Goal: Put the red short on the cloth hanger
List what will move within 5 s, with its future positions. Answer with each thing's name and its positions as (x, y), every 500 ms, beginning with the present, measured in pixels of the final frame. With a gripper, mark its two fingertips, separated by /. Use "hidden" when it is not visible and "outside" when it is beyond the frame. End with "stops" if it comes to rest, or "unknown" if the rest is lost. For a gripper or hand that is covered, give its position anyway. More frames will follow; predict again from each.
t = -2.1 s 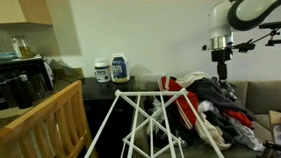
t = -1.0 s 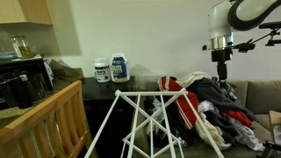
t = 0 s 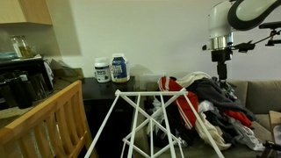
gripper: (222, 83)/(223, 87) (222, 83)/(223, 87) (222, 82)/(222, 87) (204, 76)/(201, 80) (189, 74)/(183, 78) (186, 72)/(180, 76) (185, 80)/(178, 84) (185, 85)/(180, 91) (186, 86)/(181, 92) (183, 86)/(180, 92) (181, 85)/(179, 87)

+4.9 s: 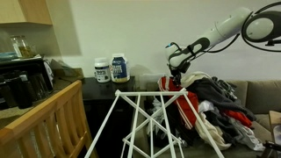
gripper: (180, 84)/(178, 88) (182, 88)/(181, 91) (176, 106)/(174, 113) (174, 101)/(172, 110) (178, 90)/(174, 96) (185, 85)/(180, 90) (193, 86)/(188, 92) (194, 89)/(190, 95) (190, 92)/(186, 99) (183, 92)/(179, 97) (183, 88)/(180, 93)

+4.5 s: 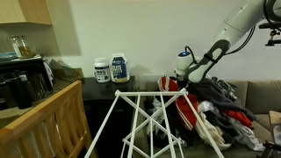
red shorts with white stripes: (180, 101) (180, 101) (180, 101) (180, 101) (178, 101) (176, 102) (171, 99) (163, 95) (156, 90) (152, 83) (146, 83)
gripper: (183, 92)/(180, 98) (183, 88)/(180, 93) (188, 90)/(184, 98) (192, 92)/(189, 96) (190, 95)/(190, 95) (182, 95)/(182, 96) (171, 85)/(171, 86) (163, 79)/(163, 79) (158, 67)/(157, 67) (152, 59)/(152, 59) (147, 57)/(147, 57)

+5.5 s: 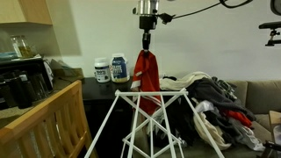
red shorts with white stripes: (147, 83) (146, 83) (150, 85) (157, 89) (165, 94) (173, 98) (179, 101) (181, 102) (184, 105) (181, 108) (173, 110)
gripper: (146, 56)/(146, 56) (146, 56)/(146, 56) (153, 61)/(153, 61) (166, 72)/(167, 72) (178, 84)/(179, 84) (187, 91)/(188, 91) (196, 96)/(197, 96) (201, 98)/(202, 98) (205, 102)/(206, 102) (202, 103)/(212, 104) (193, 99)/(215, 101)

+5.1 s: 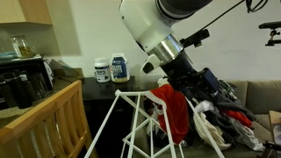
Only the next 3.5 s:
gripper: (192, 98)/(215, 101) (178, 87)/(195, 90) (171, 67)/(177, 70) (177, 66)/(176, 71) (192, 71)/(188, 75) (218, 81)/(212, 85) (236, 91)/(230, 97) (235, 91)/(230, 96)

